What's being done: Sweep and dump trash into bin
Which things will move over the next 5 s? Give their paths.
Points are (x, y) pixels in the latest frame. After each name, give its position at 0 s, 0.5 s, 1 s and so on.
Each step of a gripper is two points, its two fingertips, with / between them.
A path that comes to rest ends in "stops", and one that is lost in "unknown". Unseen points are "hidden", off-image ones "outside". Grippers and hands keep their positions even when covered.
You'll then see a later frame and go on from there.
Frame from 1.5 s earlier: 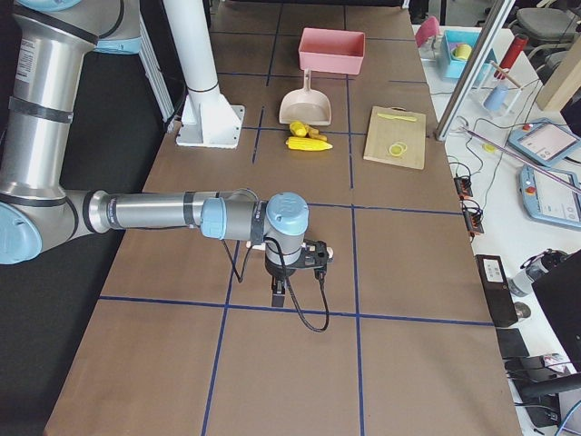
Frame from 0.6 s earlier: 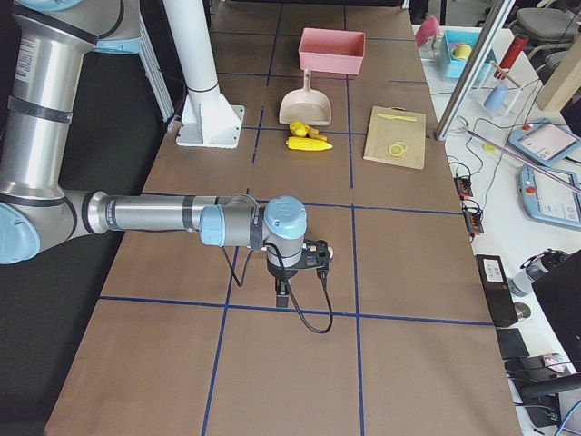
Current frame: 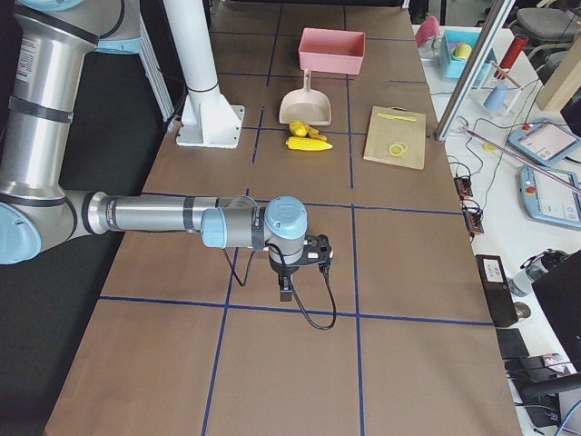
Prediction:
beige hand brush with dark bristles: (295, 253) (295, 253) (295, 253) (295, 253) (295, 253) (295, 249) (295, 236) (295, 223) (295, 209) (295, 195) (296, 181)
robot's left gripper: outside (325, 3)/(317, 9) (334, 19)/(321, 23) (329, 40)/(313, 42) (325, 53)/(308, 54) (322, 60)/(305, 61) (317, 66)/(300, 67) (316, 72)/(297, 73) (317, 77)/(299, 76) (315, 83)/(297, 81) (314, 86)/(296, 85)
robot's right gripper: (285, 264)/(286, 295) (292, 249)/(293, 278) (294, 239)/(292, 265) (284, 231)/(280, 255) (274, 234)/(271, 256) (268, 235)/(266, 256) (266, 240)/(264, 256) (267, 225)/(267, 232) (267, 203)/(268, 210) (269, 188)/(269, 194) (267, 177)/(267, 184)

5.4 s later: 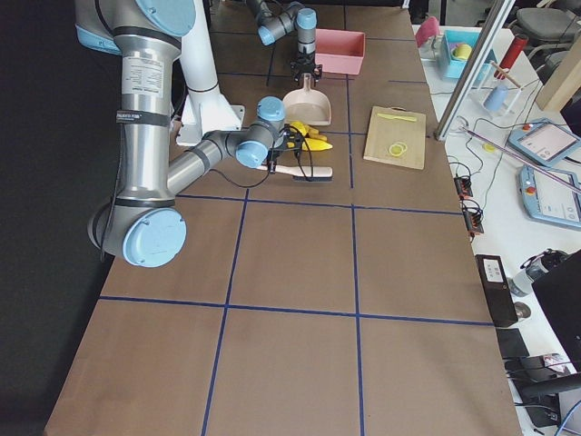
beige hand brush with dark bristles: (298, 172) (294, 165) (290, 158) (286, 151) (284, 149) (286, 145) (289, 139) (289, 132) (291, 126) (293, 121) (295, 116)
beige dustpan: (305, 104) (305, 105) (305, 105) (305, 105) (305, 108) (305, 110) (306, 113) (305, 116) stops
yellow toy corn cob: (309, 144) (309, 144) (309, 144) (309, 144) (309, 144) (310, 141) (310, 137) (307, 130) stops
tan toy ginger root: (314, 134) (314, 134) (314, 134) (314, 134) (314, 134) (315, 132) (316, 129) (316, 121) stops
robot's left gripper: (314, 87)/(299, 86) (311, 87)/(302, 86) (309, 86)/(303, 86) (310, 86)/(304, 86) (311, 88)/(305, 88) (312, 90)/(306, 90) (311, 93)/(305, 93) (309, 96)/(303, 96) (309, 98)/(302, 98) stops
robot's right gripper: (272, 168)/(272, 173) (268, 161)/(268, 167) (265, 152)/(264, 157) (263, 145)/(262, 150) (260, 145)/(260, 149) (263, 140)/(263, 145) (266, 134)/(265, 138) (266, 127)/(266, 132) (267, 122)/(266, 127) (266, 116)/(266, 121) (269, 110)/(269, 115)

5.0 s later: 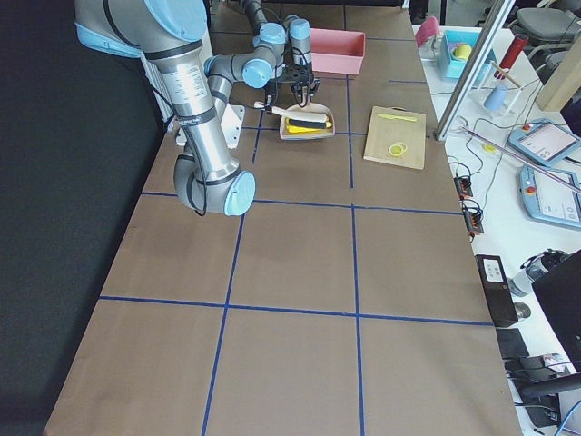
beige hand brush with dark bristles: (295, 115) (306, 123) (313, 143) (319, 165) (322, 179) (320, 183) (318, 187) stops
beige dustpan: (307, 119) (313, 111) (324, 80) (335, 45) (342, 22) (340, 18) (338, 14) (336, 12) (335, 15) (333, 18) (328, 38)
yellow toy corn cob: (308, 127) (315, 115) (325, 84) (335, 51) (340, 33) (336, 40) (333, 47) (330, 53) hidden hidden hidden
yellow lumpy toy potato: (293, 121) (300, 109) (310, 79) (321, 47) (327, 26) (326, 24) (325, 22) (324, 21) hidden hidden hidden
tan toy ginger root: (318, 121) (322, 109) (329, 78) (336, 45) (340, 23) (339, 21) (338, 19) (337, 18) hidden hidden hidden
robot's left gripper: (309, 102)/(303, 102) (314, 96)/(307, 97) (323, 68)/(316, 70) (329, 31)/(323, 33) (328, 6)/(323, 8) outside outside outside outside outside (338, 9)/(331, 11)
robot's right gripper: (270, 110)/(269, 115) (280, 116)/(279, 121) (288, 137)/(287, 142) (293, 162)/(293, 167) (290, 180)/(291, 185) (287, 187)/(288, 193) (286, 187)/(286, 192) (285, 185)/(285, 190) stops

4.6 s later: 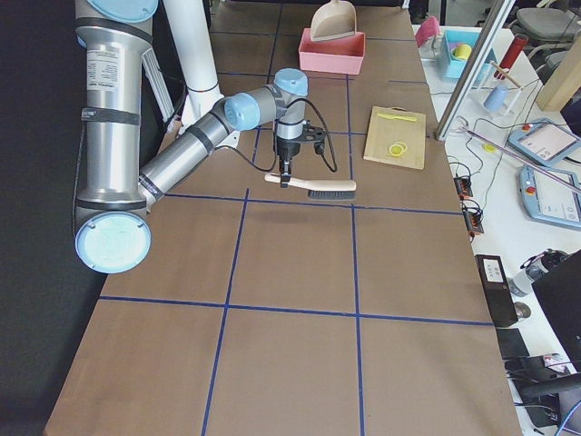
beige hand brush with dark bristles: (315, 186) (315, 186) (315, 186) (314, 190) (313, 196) (311, 206) (309, 216) (307, 228) (304, 244) (302, 254) (300, 256)
beige dustpan: (333, 19) (326, 43) (319, 66) (311, 89) (306, 104) stops
robot's left gripper: outside (337, 15)/(330, 17) (323, 54)/(317, 53) (316, 77)/(309, 76) (312, 84)/(306, 84) (311, 86)/(305, 86) (316, 85)/(303, 85) (330, 71)/(311, 73) (337, 46)/(320, 50) (341, 33)/(324, 37) (343, 28)/(327, 33)
robot's right gripper: (284, 182)/(284, 187) (284, 181)/(284, 187) (284, 181)/(284, 187) (284, 183)/(284, 188) (282, 188)/(282, 194) (281, 191)/(281, 196) (279, 205)/(279, 211) (277, 225)/(277, 231) (275, 242)/(275, 249) (272, 249)/(272, 256) (270, 251)/(269, 258)

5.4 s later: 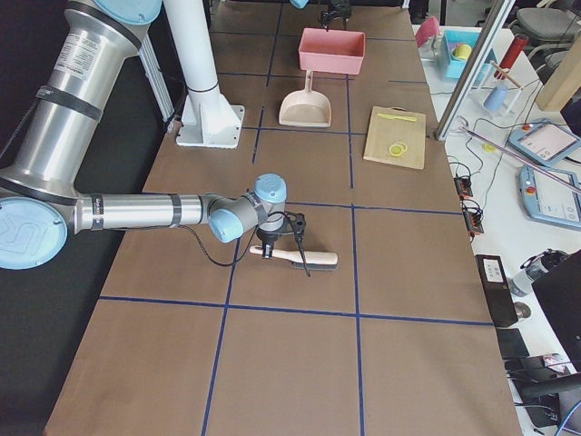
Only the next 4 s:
robot's left gripper: (343, 27)/(327, 32) (344, 26)/(328, 31) (348, 9)/(335, 17) outside outside outside outside outside outside
robot's right gripper: (269, 251)/(268, 258) (268, 249)/(268, 260) (276, 235)/(274, 259) (282, 236)/(279, 262) (289, 243)/(286, 272) (296, 242)/(293, 271) (298, 245)/(295, 274) (308, 251)/(305, 280) (310, 253)/(307, 283)

